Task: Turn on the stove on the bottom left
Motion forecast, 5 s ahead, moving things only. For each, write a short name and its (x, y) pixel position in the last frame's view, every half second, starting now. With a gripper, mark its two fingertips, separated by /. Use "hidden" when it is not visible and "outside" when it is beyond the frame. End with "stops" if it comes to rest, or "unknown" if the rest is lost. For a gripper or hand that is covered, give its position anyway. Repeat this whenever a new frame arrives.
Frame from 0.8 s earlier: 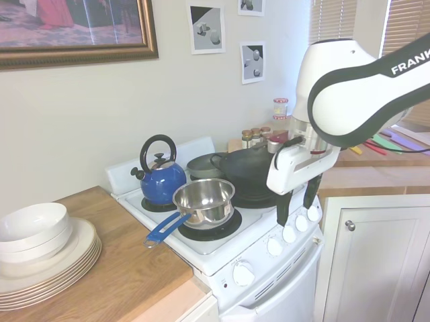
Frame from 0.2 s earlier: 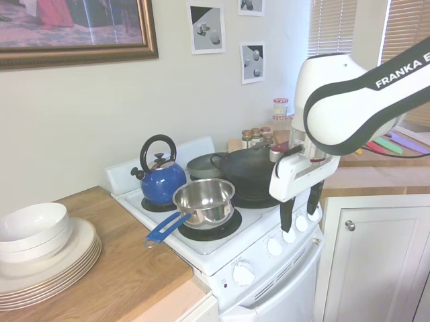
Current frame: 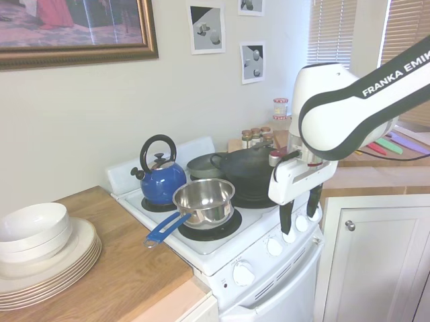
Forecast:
gripper: (309, 213)/(288, 226) (303, 217)/(283, 229) (299, 217)/(279, 229) (296, 223)/(281, 231) (289, 229)/(284, 232) (283, 230)/(283, 230) (279, 232)/(279, 232) (279, 236)/(279, 236) (276, 236)/(276, 236) (275, 237)/(275, 237) (273, 240)/(273, 240)

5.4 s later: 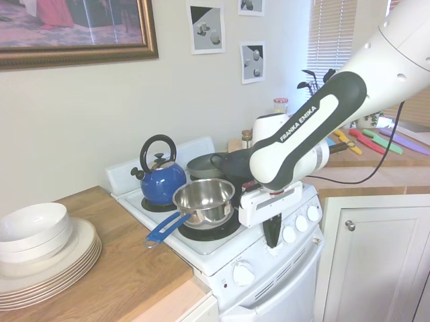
gripper: (273, 241)/(273, 241) (274, 246)/(274, 246) (276, 248)/(276, 248) (276, 249)/(276, 249) (276, 251)/(276, 251) (275, 251)/(275, 251) (271, 259)/(271, 259) (280, 251)/(280, 251) (284, 246)/(284, 246) (288, 237)/(285, 240) (296, 233)/(283, 240)

